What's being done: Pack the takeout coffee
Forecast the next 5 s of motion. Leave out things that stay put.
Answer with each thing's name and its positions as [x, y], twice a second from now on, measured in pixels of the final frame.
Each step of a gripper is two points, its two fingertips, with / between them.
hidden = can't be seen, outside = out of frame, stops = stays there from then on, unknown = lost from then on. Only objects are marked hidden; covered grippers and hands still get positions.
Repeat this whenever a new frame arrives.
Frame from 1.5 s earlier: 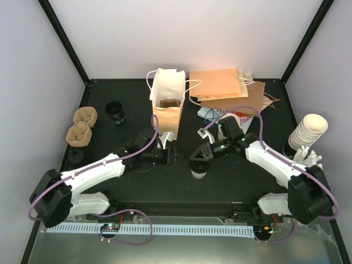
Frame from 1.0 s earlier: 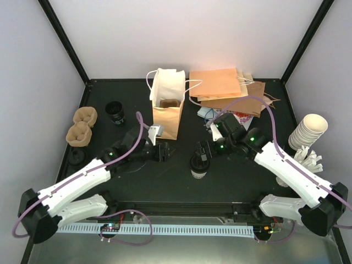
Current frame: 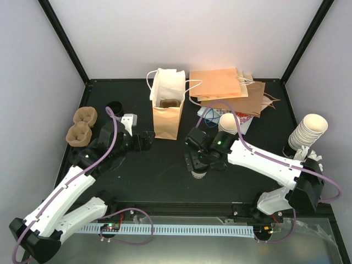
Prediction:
open brown paper bag: [168, 104] [168, 104] [168, 104] [168, 104] [168, 104] [167, 104] [163, 107] [166, 127] [167, 131] [167, 138] [168, 147]
coffee cup with black lid: [199, 167] [199, 167] [199, 167] [201, 166] [204, 156] [199, 140] [197, 124] [194, 128] [192, 131] [185, 137] [184, 142]
brown pulp cup carrier: [169, 113] [169, 113] [169, 113] [169, 113] [169, 113] [168, 112] [162, 113] [165, 132] [165, 139] [166, 146] [168, 152]
robot's left gripper: [136, 133]/[154, 134] [134, 133]/[153, 134] [135, 133]/[153, 134] [135, 129]/[154, 130] [139, 100]/[160, 99] [151, 98]/[156, 98] [150, 101]/[150, 101] [156, 124]/[156, 124] [154, 126]/[154, 126] [154, 128]/[154, 128] [162, 135]/[162, 135]
robot's right gripper: [189, 163]/[210, 158] [190, 165]/[210, 159] [191, 166]/[209, 160] [192, 164]/[210, 159] [194, 157]/[212, 151] [196, 144]/[214, 136] [198, 127]/[216, 117] [194, 133]/[210, 121] [193, 138]/[208, 126] [184, 143]/[198, 131] [182, 151]/[195, 139]

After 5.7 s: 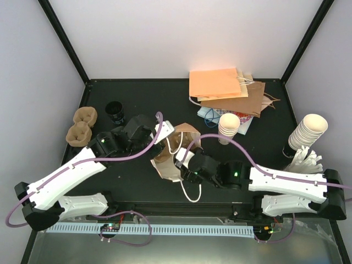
open brown paper bag: [176, 152] [178, 158] [176, 160] [175, 160] [175, 160] [171, 164] stops
coffee cup with black lid: [183, 158] [181, 165] [178, 166] [175, 166] [174, 167] hidden hidden hidden hidden hidden hidden
robot's left gripper: [164, 138]/[164, 139] [162, 140]/[170, 154] [132, 124]/[150, 132] [138, 138]/[151, 137] [144, 142]/[155, 140] [146, 142]/[157, 139] [147, 142]/[157, 140] stops
robot's right gripper: [181, 169]/[191, 152] [180, 178]/[186, 160] [176, 177]/[180, 160] [168, 176]/[172, 159] [163, 177]/[168, 160] [165, 176]/[168, 160] [166, 173]/[170, 158] [164, 171]/[168, 155] [164, 169]/[168, 153] [162, 167]/[167, 151] [161, 164]/[166, 149]

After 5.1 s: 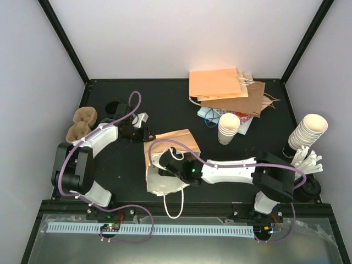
open brown paper bag: [171, 162] [170, 162] [169, 162] [168, 162] [169, 162] [171, 163] [175, 163] [177, 160] [179, 157] stops
robot's left gripper: [149, 140]/[155, 139] [149, 140]/[155, 139] [148, 140]/[156, 139] [150, 140]/[157, 138] [152, 141]/[158, 138] [154, 146]/[160, 143] [155, 153]/[163, 148] [151, 153]/[163, 147] [144, 149]/[158, 145] [140, 142]/[154, 140] [141, 124]/[153, 130]
robot's right gripper: [161, 163]/[166, 148] [160, 163]/[164, 148] [163, 163]/[166, 148] [162, 163]/[164, 147] [163, 164]/[165, 147] [164, 165]/[167, 144] [168, 169]/[172, 146] [173, 173]/[177, 150] [169, 170]/[174, 147] [165, 160]/[173, 137] [161, 146]/[174, 120]

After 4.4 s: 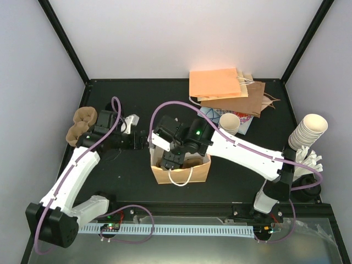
open brown paper bag: [180, 158] [180, 158] [180, 158] [180, 158] [183, 148] [174, 123] [171, 115] [170, 111] stops
coffee cup with black lid: [172, 163] [172, 163] [172, 164] [172, 163] [172, 155] hidden hidden hidden [164, 119] stops
robot's left gripper: [141, 143]/[155, 141] [139, 127]/[152, 132] [152, 121]/[162, 130] [168, 128]/[174, 136] [174, 121]/[174, 121] [161, 98]/[161, 98] [154, 87]/[155, 87] [146, 86]/[160, 86] [128, 105]/[145, 107] [134, 133]/[147, 137] [135, 135]/[148, 140]
robot's right gripper: [166, 162]/[173, 138] [161, 147]/[174, 122] [174, 137]/[192, 112] [210, 132]/[233, 113] [210, 134]/[234, 118] [222, 125]/[245, 120] [235, 117]/[256, 119] [249, 110]/[276, 116] [263, 107]/[288, 115] [309, 113]/[321, 123] [304, 111]/[312, 120]

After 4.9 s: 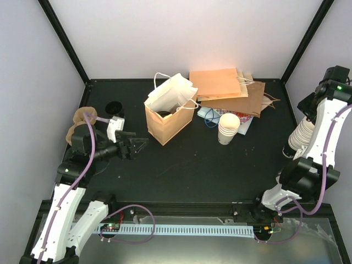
black paper cup with white inside: [311, 128] [311, 128] [311, 128] [311, 128] [312, 120] [313, 110] [289, 108] [231, 146] [207, 155] [191, 162] [191, 162]
robot's left gripper: [135, 134]/[148, 140] [136, 135]/[148, 141] [136, 136]/[149, 142] [136, 137]/[149, 143] [136, 137]/[149, 142] [136, 136]/[149, 142] [136, 136]/[149, 142] [134, 136]/[148, 143] [134, 137]/[148, 143] [135, 140]/[149, 146] [136, 141]/[149, 147]
robot's right gripper: [305, 111]/[314, 121] [306, 112]/[310, 116] [307, 112]/[312, 117] [308, 115]/[309, 116] [314, 107]/[314, 107] [323, 94]/[323, 94] [292, 101]/[293, 101] [230, 144]/[230, 144] [190, 153]/[191, 153] [180, 160]/[181, 160] [178, 156]/[189, 152]

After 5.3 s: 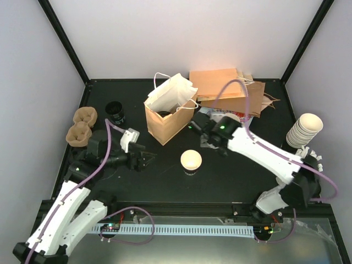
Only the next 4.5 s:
robot's left gripper: [145, 148]/[157, 156] [167, 156]/[178, 168] [182, 156]/[192, 170] [183, 155]/[193, 170] [183, 156]/[192, 171] stops
robot's right gripper: [208, 138]/[221, 138] [249, 156]/[270, 169] [266, 156]/[283, 174] [272, 158]/[288, 177] [274, 155]/[290, 173] [278, 155]/[292, 172] [281, 156]/[294, 172] [282, 157]/[292, 170] [282, 159]/[289, 168] [281, 159]/[287, 167]

